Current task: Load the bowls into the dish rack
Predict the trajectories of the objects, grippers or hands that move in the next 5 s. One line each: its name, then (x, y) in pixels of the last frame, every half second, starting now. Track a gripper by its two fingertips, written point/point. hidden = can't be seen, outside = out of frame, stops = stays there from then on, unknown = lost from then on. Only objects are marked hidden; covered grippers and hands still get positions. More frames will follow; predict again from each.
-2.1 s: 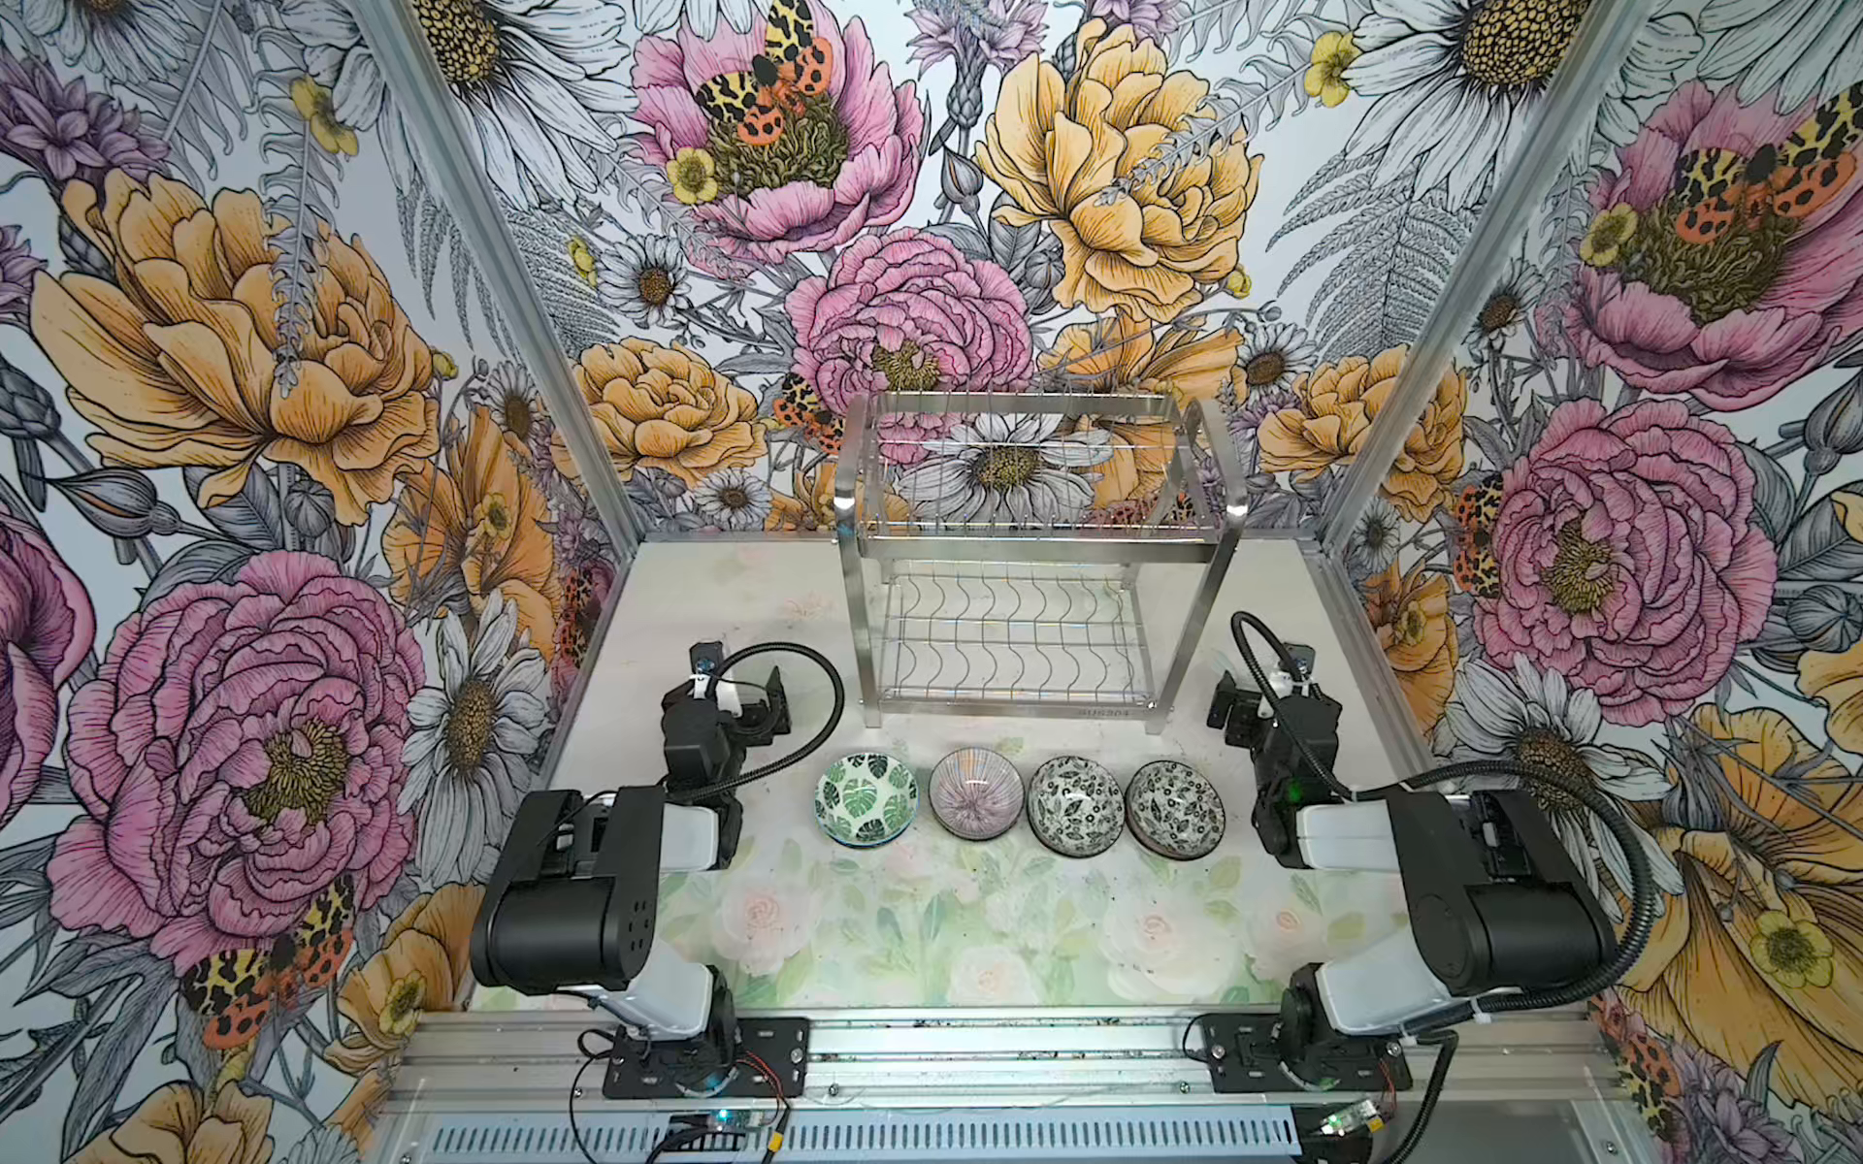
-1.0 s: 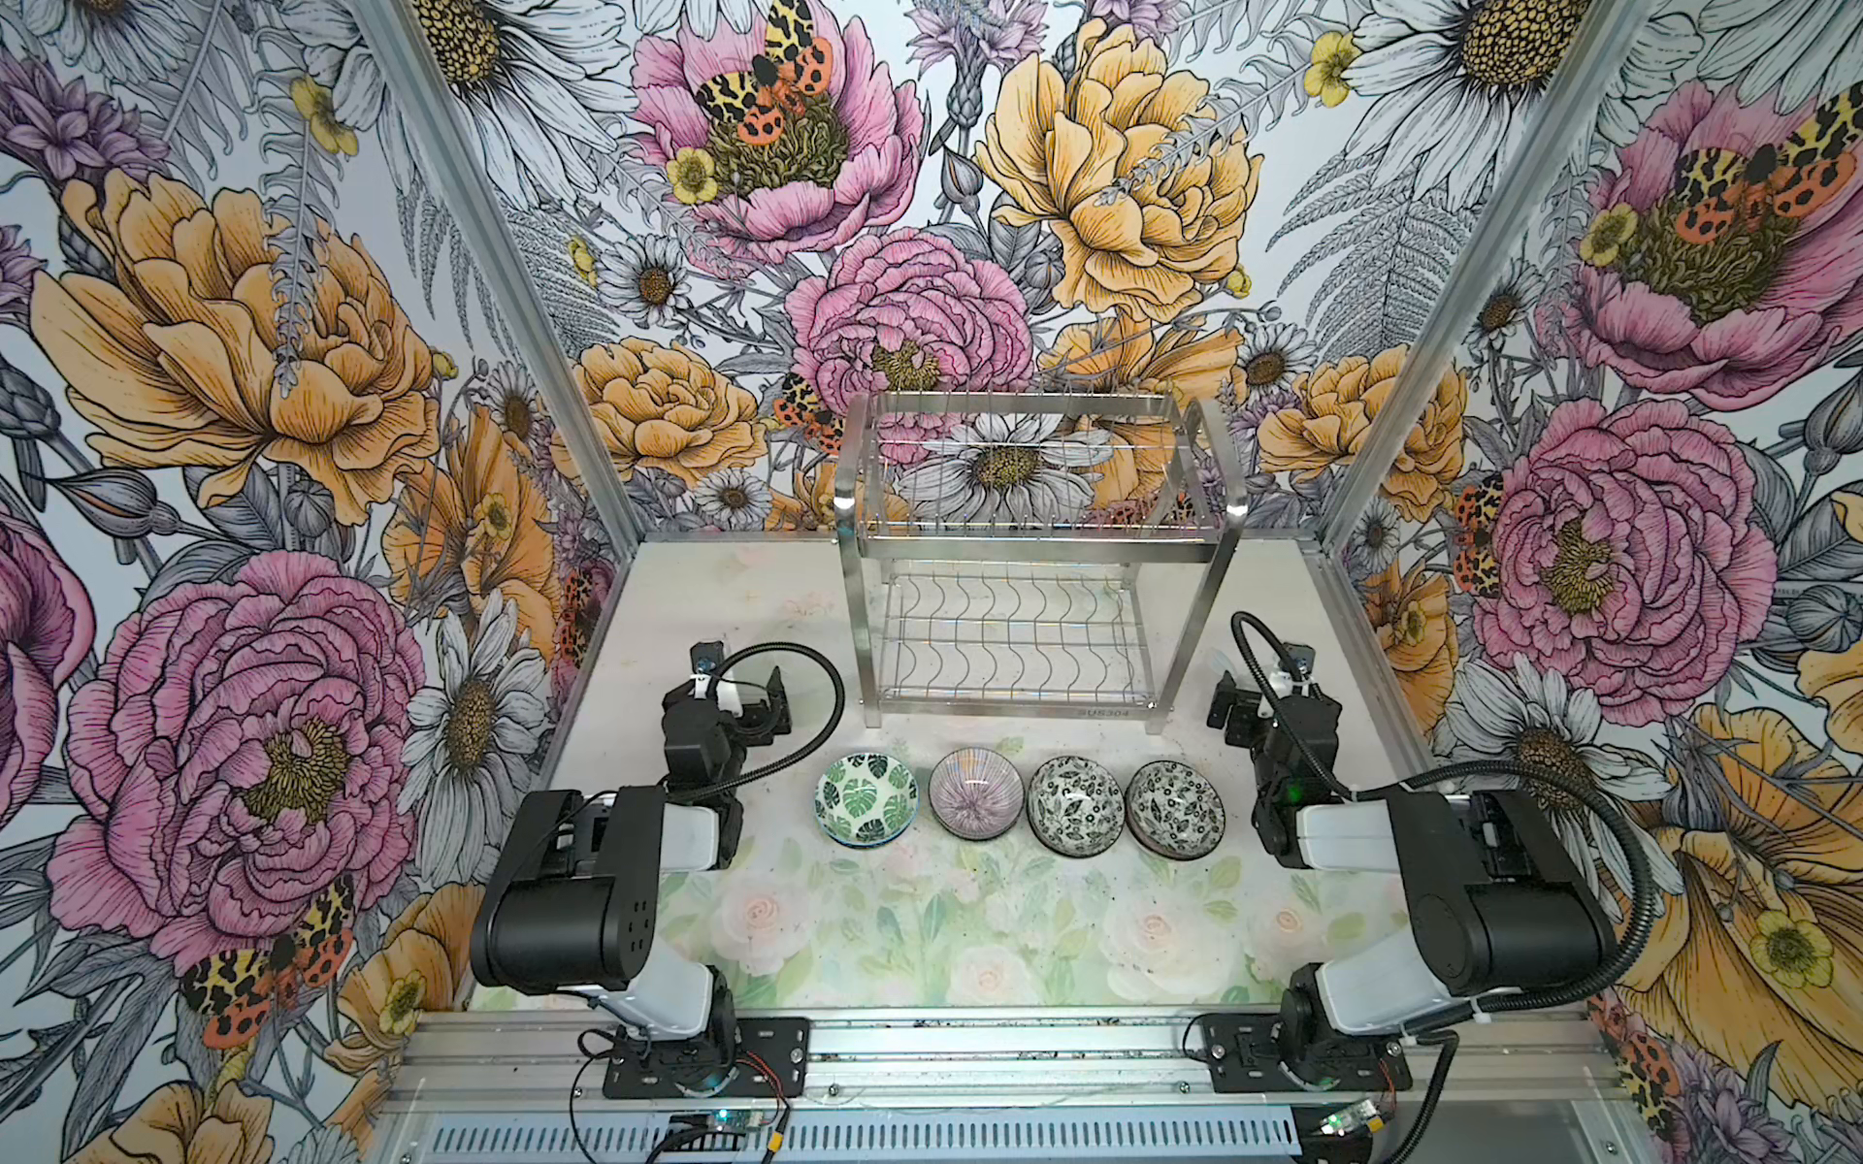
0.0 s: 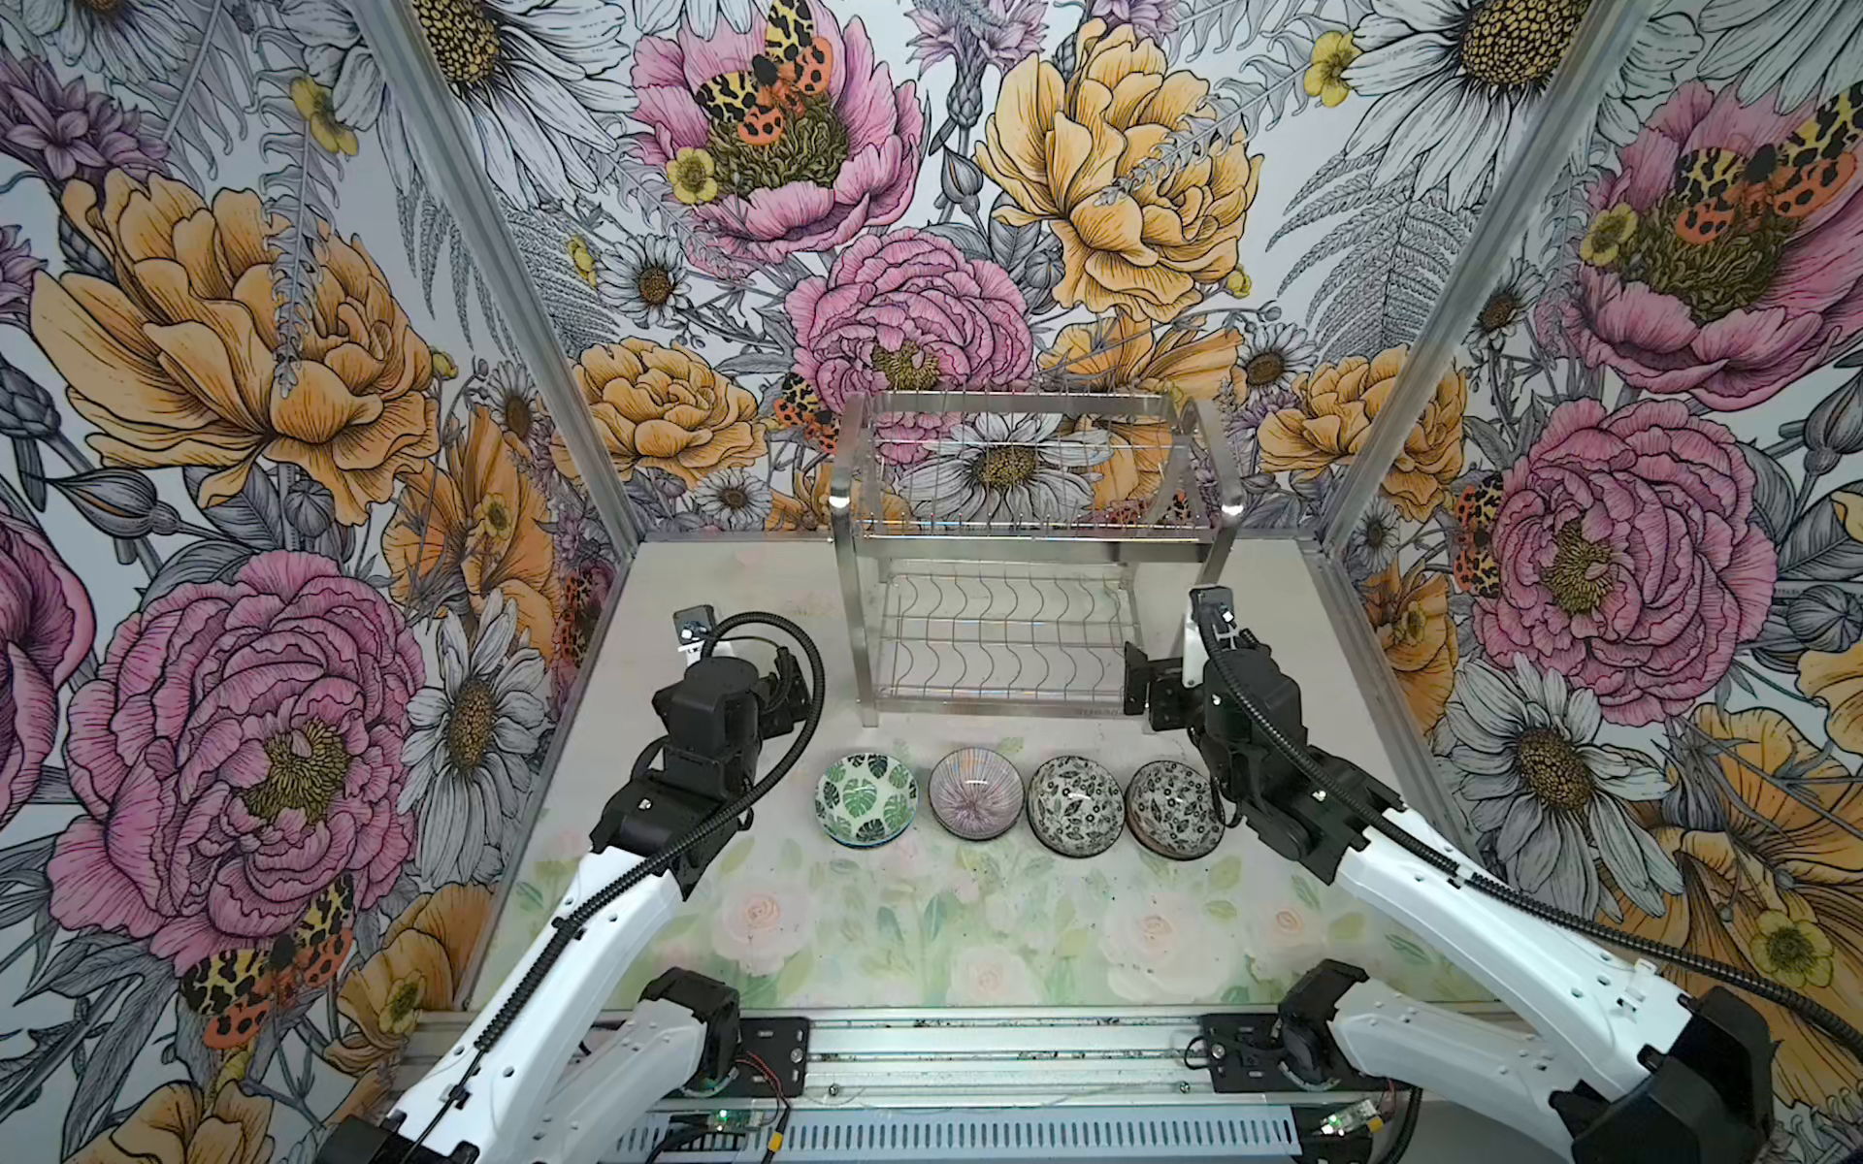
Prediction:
green leaf-patterned bowl: (865, 797) (865, 797) (866, 794) (866, 790) (867, 786) (873, 785) (866, 788) (859, 784) (873, 751) (927, 705) (986, 690)
robot's left gripper: (702, 677)/(787, 655) (759, 752)/(834, 735) (797, 786)/(845, 777) (807, 786)/(830, 782) (815, 788)/(824, 786) (822, 777)/(826, 776) (816, 774)/(820, 773) (806, 766)/(809, 765) (811, 736)/(814, 735) (885, 686)/(889, 686) (949, 669)/(952, 669)
robot's right gripper: (1130, 646)/(1217, 637) (1106, 647)/(1190, 633) (1104, 652)/(1188, 637) (1104, 654)/(1188, 639) (1105, 662)/(1188, 647) (1105, 664)/(1188, 649) (1106, 667)/(1189, 652) (1107, 665)/(1190, 651) (1080, 676)/(1156, 659) (1034, 685)/(1097, 674) (1021, 692)/(1067, 694)

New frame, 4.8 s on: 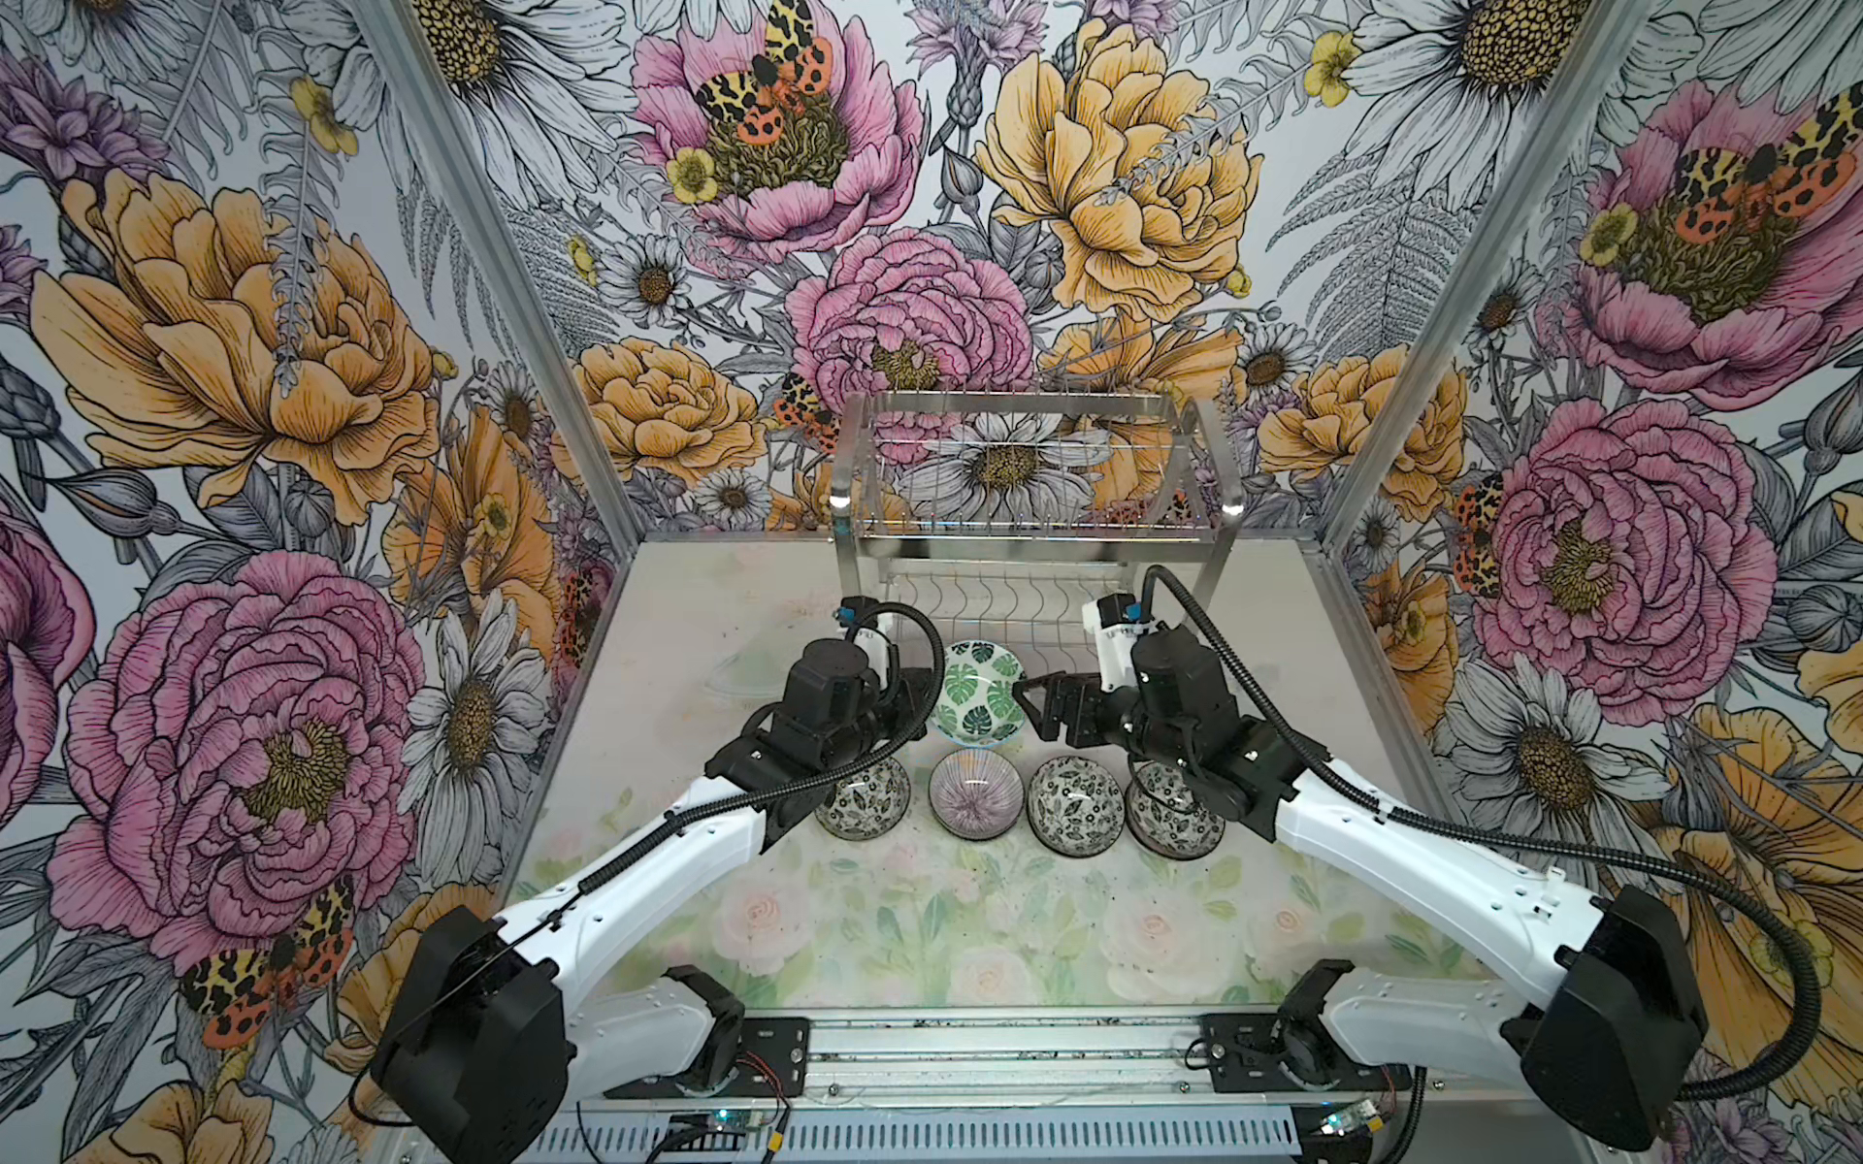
green leaf-patterned bowl: (978, 693) (999, 686) (1020, 686) (1051, 692) (1066, 677) (1048, 652) (1058, 616) (1085, 598) (1104, 594) stops
robot's left gripper: (929, 676)/(932, 676) (959, 665)/(962, 666) (969, 667)/(971, 667) (836, 652)/(912, 655) (735, 682)/(813, 664) (743, 687)/(820, 669) stops
robot's right gripper: (1015, 688)/(1069, 686) (1029, 688)/(1056, 691) (1045, 683)/(1049, 684) (1102, 681)/(1107, 681) (1096, 653)/(1101, 651) (1073, 629)/(1076, 627) (1070, 592)/(1072, 589) (1094, 568)/(1096, 566) (1121, 555)/(1123, 553) stops

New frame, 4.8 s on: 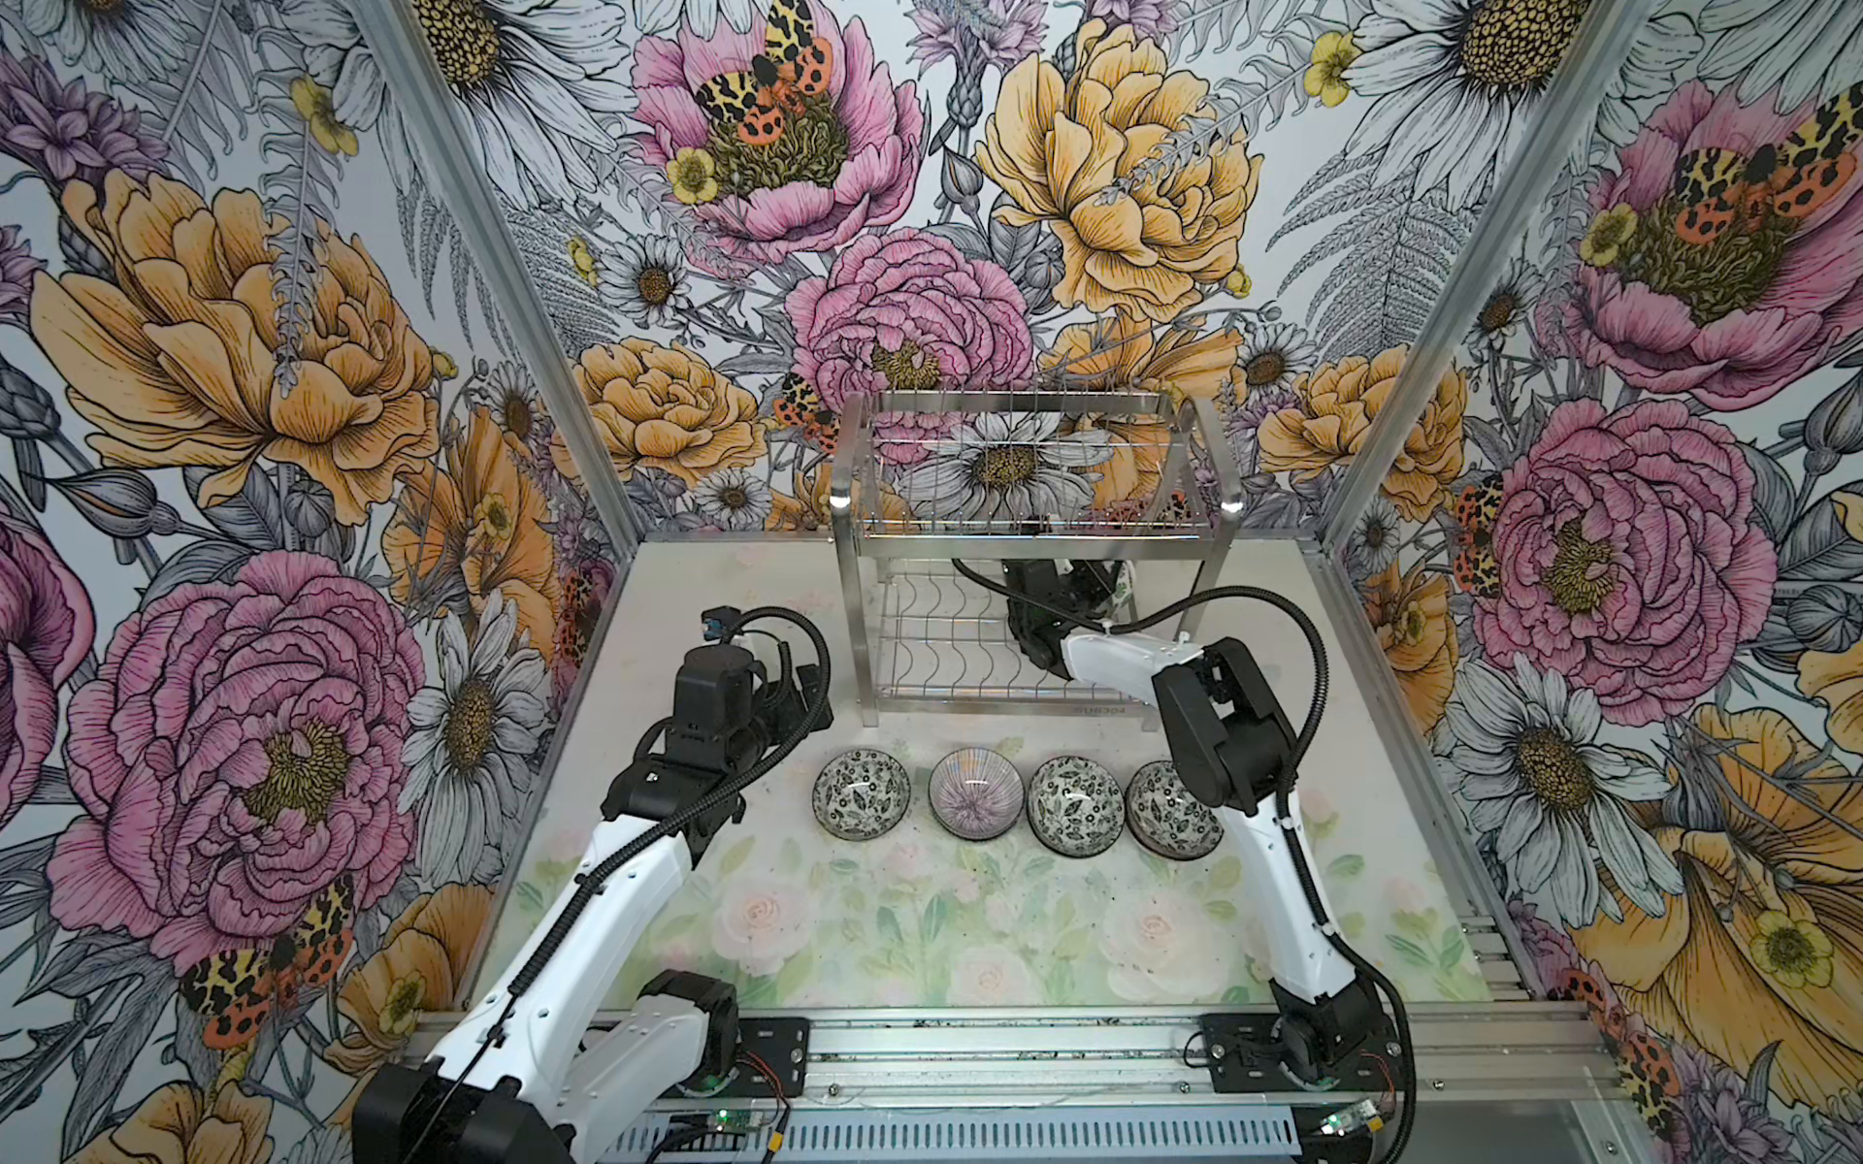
green leaf-patterned bowl: (1103, 591) (1115, 589) (1128, 586) stops
two-tier metal dish rack: (1028, 556) (1041, 552) (1056, 548) (1071, 544) stops
robot's left gripper: (747, 691)/(823, 674) (747, 691)/(823, 674) (747, 691)/(823, 674) (748, 690)/(823, 673) (748, 693)/(823, 675) (748, 694)/(824, 676) (749, 692)/(825, 675) (763, 702)/(841, 689) (803, 698)/(882, 692) (837, 715)/(917, 715) (871, 746)/(948, 752)
robot's right gripper: (1119, 560)/(1122, 558) (1124, 561)/(1126, 560) (1152, 558)/(1155, 556) (1155, 560)/(1160, 557) (1147, 573)/(1162, 559) (1125, 579)/(1149, 555) (1106, 568)/(1141, 534) (1038, 630)/(1088, 585) (1045, 654)/(1121, 617) (1087, 682)/(1167, 663) (1095, 676)/(1175, 659)

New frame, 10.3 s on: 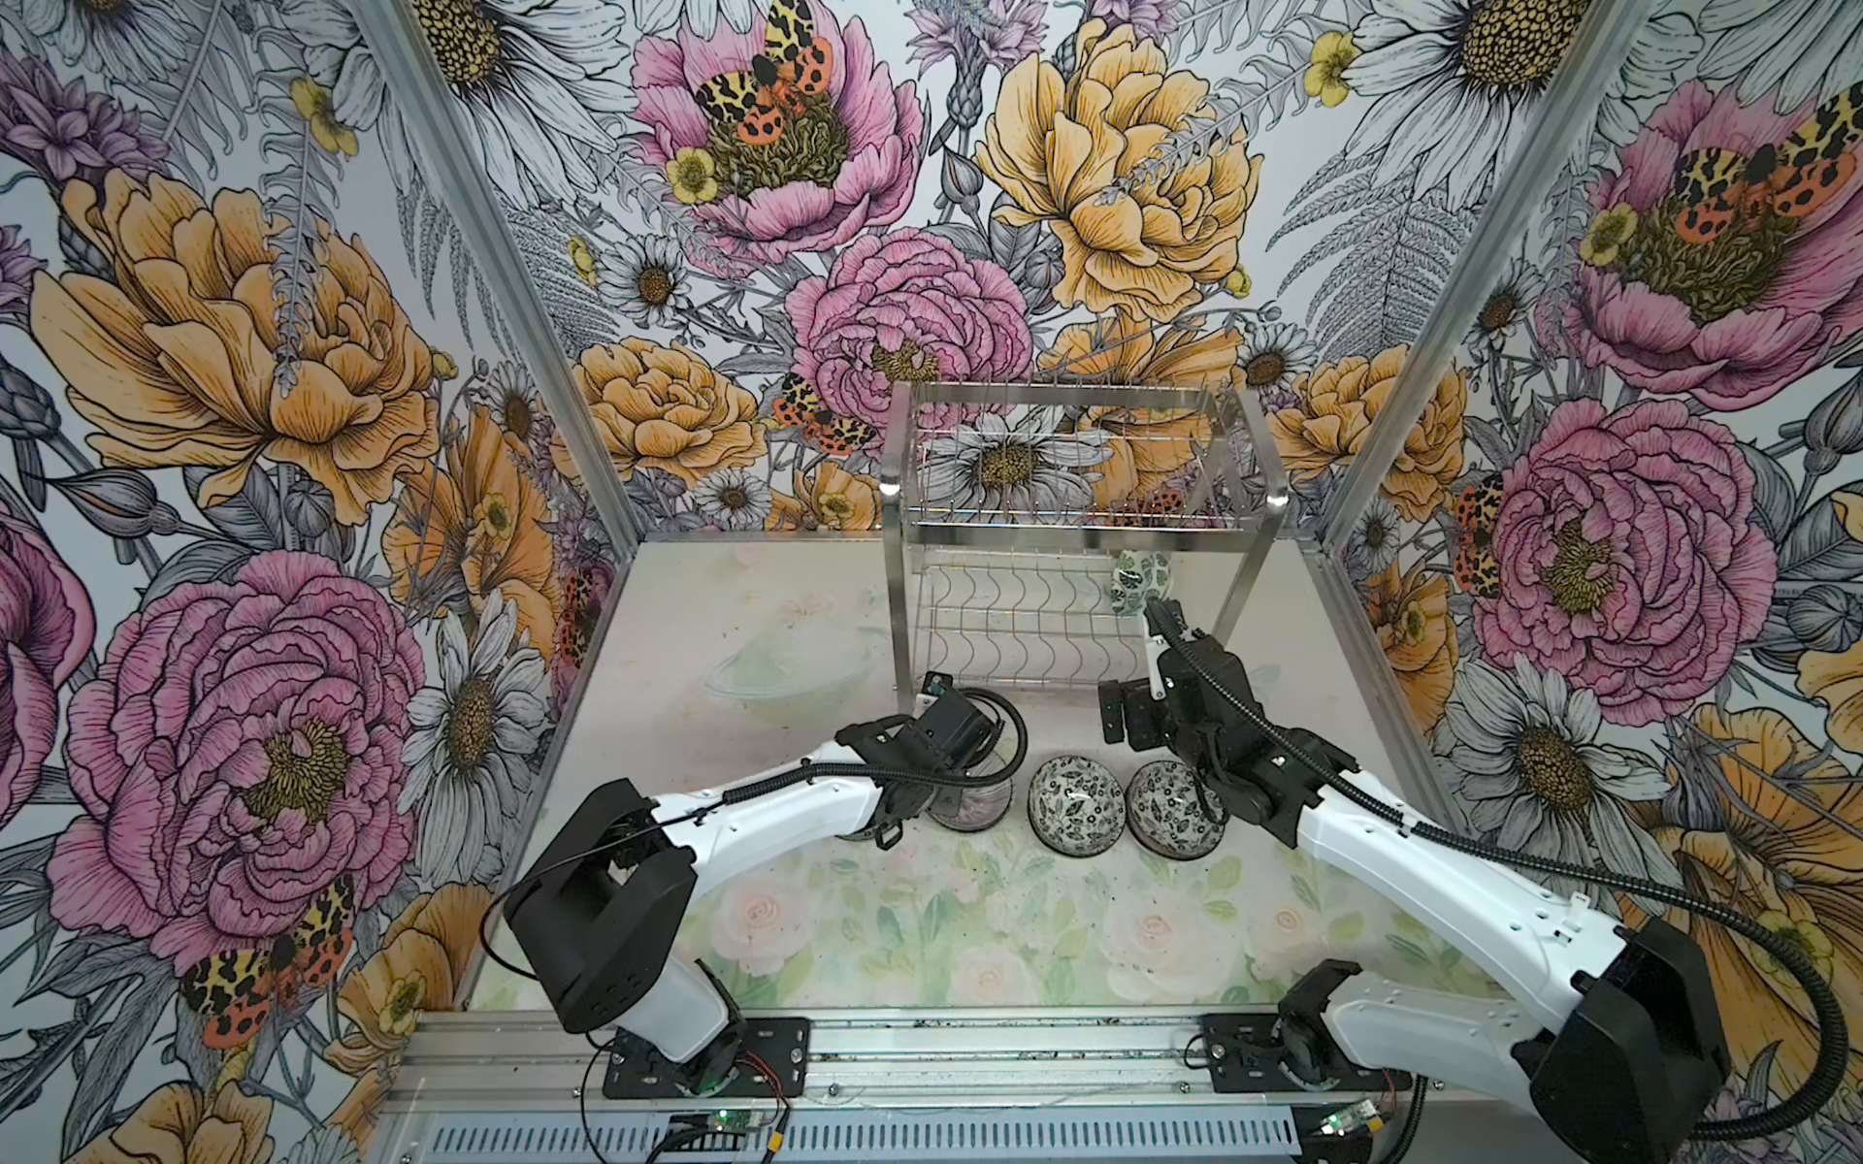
pink striped bowl: (967, 786) (967, 786) (967, 769) (997, 702) (1025, 670) (1043, 668) (1077, 674) (1139, 678) (1147, 658) (1147, 640) (1144, 631)
robot's left gripper: (916, 771)/(938, 776) (924, 772)/(931, 773) (921, 757)/(927, 758) (949, 690)/(955, 690) (981, 664)/(988, 664) (995, 663)/(1002, 663) (896, 651)/(978, 658) (779, 667)/(865, 665) stops
robot's right gripper: (1103, 687)/(1181, 670) (1104, 686)/(1183, 670) (1104, 685)/(1183, 668) (1077, 671)/(1153, 652) (1049, 671)/(1101, 665) (1070, 661)/(1075, 662) (1125, 659)/(1131, 659) (1156, 657)/(1161, 655) (1169, 642)/(1174, 640) (1176, 629)/(1180, 627) (1175, 622)/(1178, 620)

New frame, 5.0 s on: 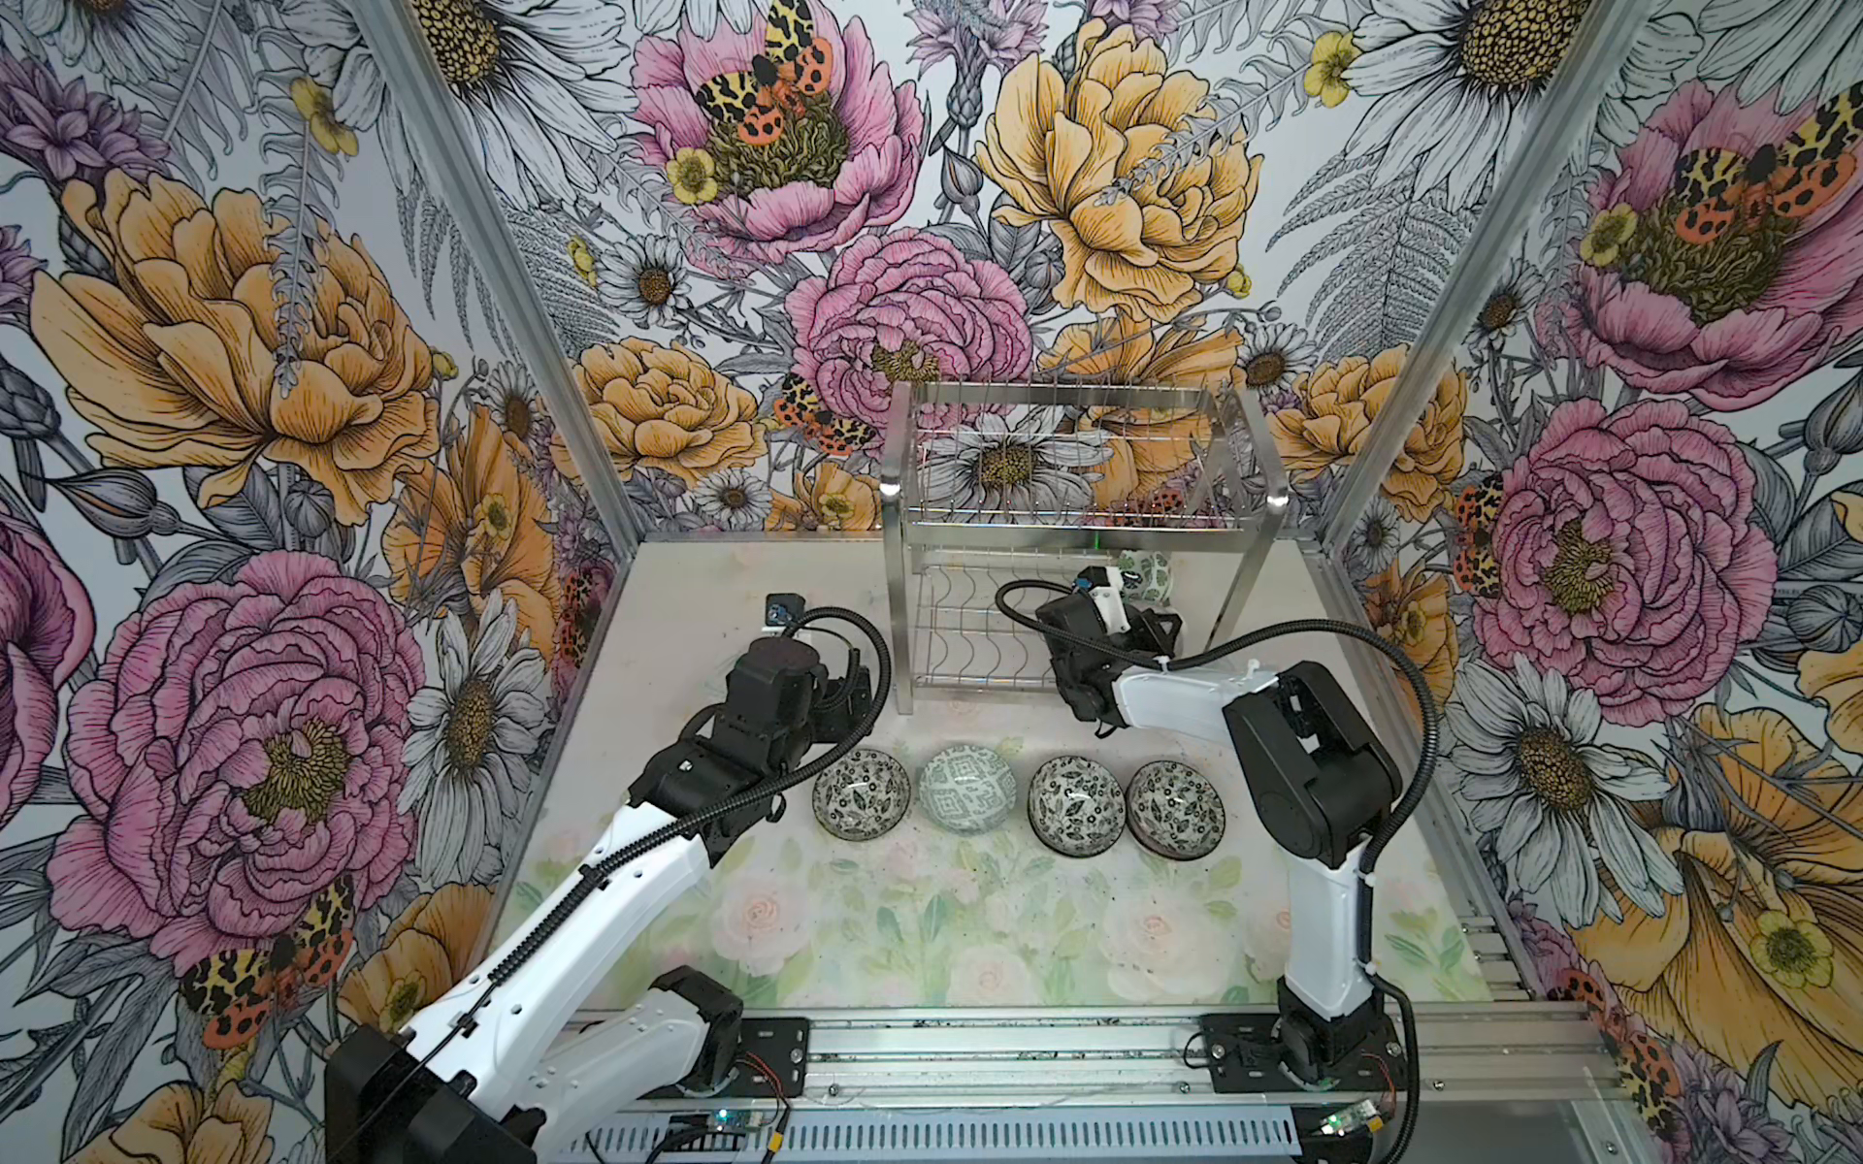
robot's left gripper: (780, 673)/(864, 673) (781, 672)/(864, 672) (785, 675)/(868, 675) (791, 679)/(874, 681) (826, 687)/(908, 697) (883, 701)/(961, 718) (956, 712)/(1030, 731) (993, 734)/(1063, 760) (1016, 743)/(1070, 768) (1024, 752)/(1063, 770) (1030, 768)/(1055, 781)
robot's right gripper: (1175, 622)/(1178, 620) (1164, 627)/(1172, 623) (1160, 629)/(1184, 618) (1121, 643)/(1182, 614) (1080, 670)/(1153, 633) (1153, 657)/(1239, 645) stops

